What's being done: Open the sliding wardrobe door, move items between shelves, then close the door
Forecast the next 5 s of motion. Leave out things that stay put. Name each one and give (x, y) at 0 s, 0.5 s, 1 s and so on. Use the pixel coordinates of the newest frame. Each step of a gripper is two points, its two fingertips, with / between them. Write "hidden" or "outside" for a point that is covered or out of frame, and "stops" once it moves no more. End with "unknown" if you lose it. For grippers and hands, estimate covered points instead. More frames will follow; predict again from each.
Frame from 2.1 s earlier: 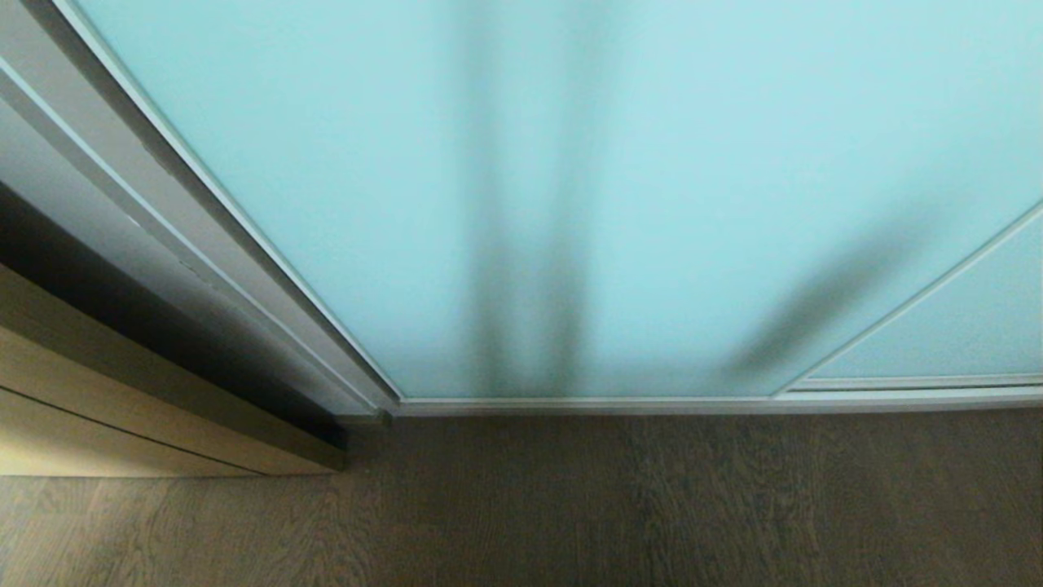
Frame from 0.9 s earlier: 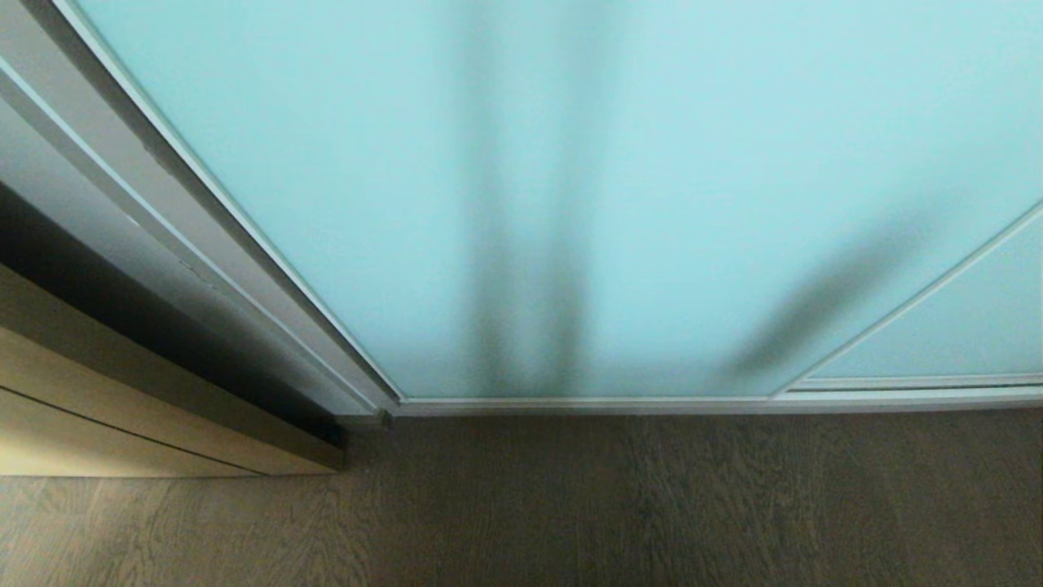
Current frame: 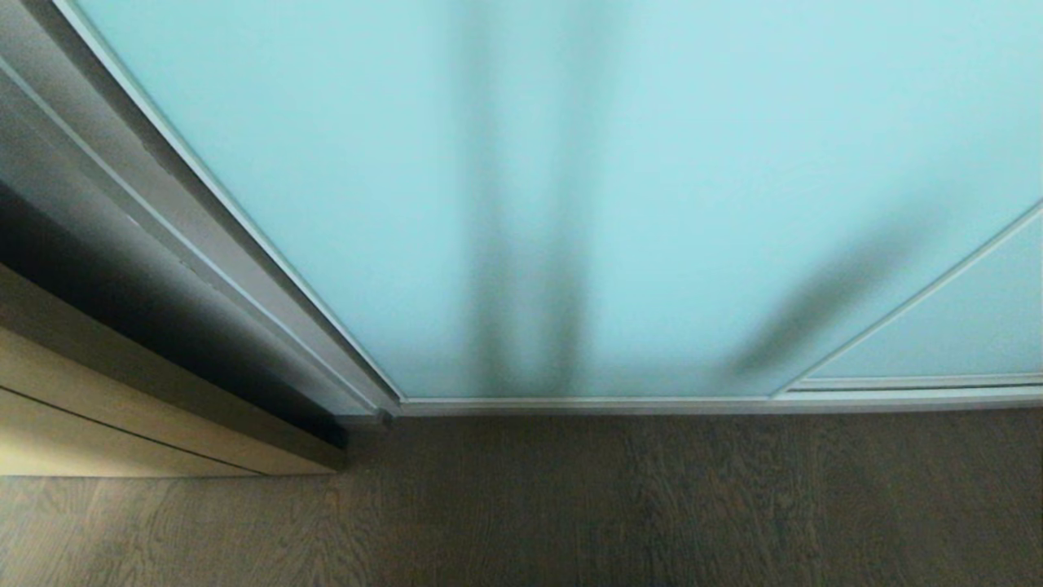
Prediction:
frosted light-blue sliding wardrobe door: (577, 173) (577, 173) (577, 173) (577, 173) (577, 173) (577, 173) (581, 173) (587, 173) (604, 175) (616, 176) (619, 176)
robot's left gripper: outside (71, 226)/(73, 226) (117, 173)/(118, 174) (126, 172)/(128, 173) (130, 162)/(131, 162) (148, 158)/(149, 158) (172, 158)/(174, 158) (198, 160)/(200, 160) (255, 176)/(257, 176) (312, 190)/(313, 190) (202, 123)/(204, 123)

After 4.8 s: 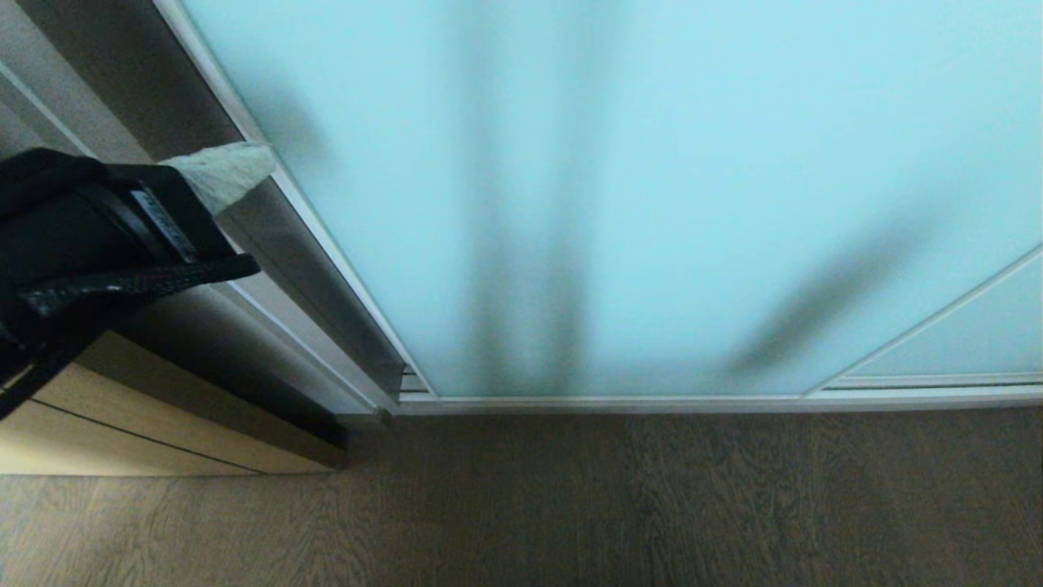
frosted light-blue sliding wardrobe door: (619, 176) (619, 176) (620, 176) (628, 178) (660, 179) (691, 182) (723, 185) (746, 188) (758, 190) (771, 192) (794, 196)
robot's left gripper: (259, 149)/(261, 149) (182, 122)/(184, 122) (232, 148)/(234, 148) (279, 164)/(281, 164) (323, 180)/(325, 180) (406, 206)/(408, 206) (478, 219)/(480, 219) (551, 237)/(552, 238) (484, 184)/(486, 185) (488, 141)/(489, 142) (529, 173)/(531, 173)

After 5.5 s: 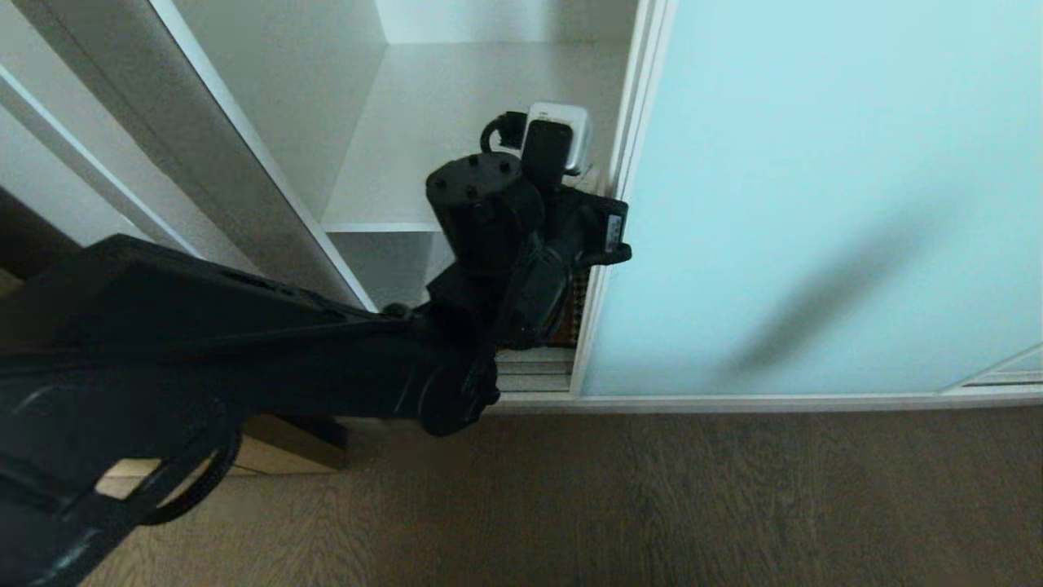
frosted light-blue sliding wardrobe door: (820, 201) (865, 213) (913, 246) (938, 294) (957, 325) (969, 343) (977, 351) stops
robot's left gripper: (591, 168)/(592, 168) (681, 192)/(682, 192) (706, 191)/(707, 191) (594, 113)/(596, 113) (274, 213)/(276, 214) outside outside outside outside outside outside

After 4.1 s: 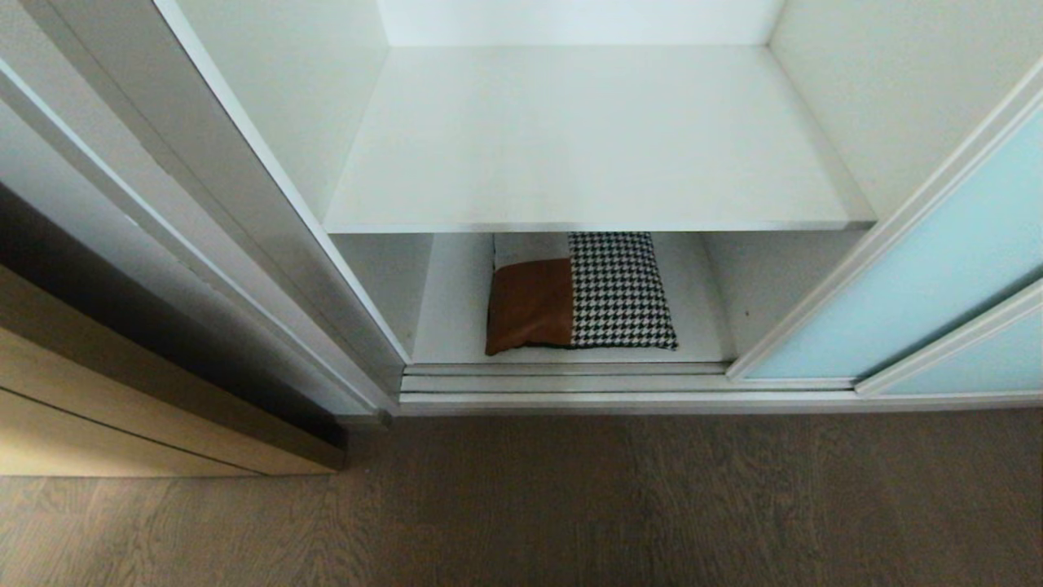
frosted light-blue sliding wardrobe door: (983, 355) (983, 355) (983, 355) (983, 355) (984, 353) (985, 350) (987, 345) (991, 332) (996, 319) stops

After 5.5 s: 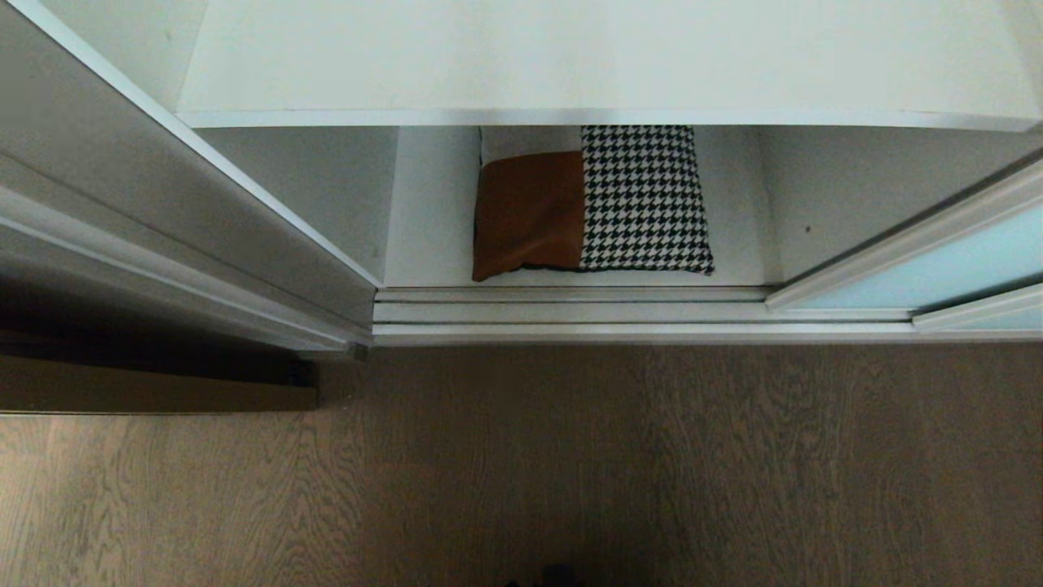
frosted light-blue sliding wardrobe door: (999, 313) (999, 313) (999, 313) (999, 313) (999, 313) (999, 313) (1000, 336) (1001, 351) stops

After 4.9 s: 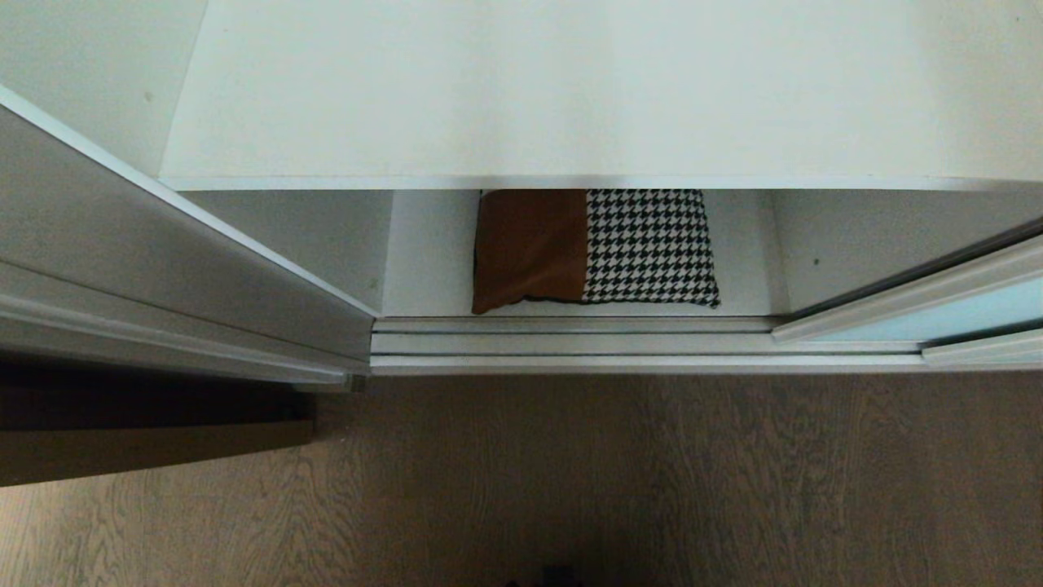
robot's right gripper: outside (1014, 581)/(1015, 581) (895, 572)/(896, 573) (802, 536)/(803, 537) (763, 498)/(764, 498) (758, 429)/(759, 429) (741, 390)/(751, 393) (724, 348)/(752, 364) (712, 310)/(737, 336) (701, 283)/(725, 310) (695, 268)/(718, 295)

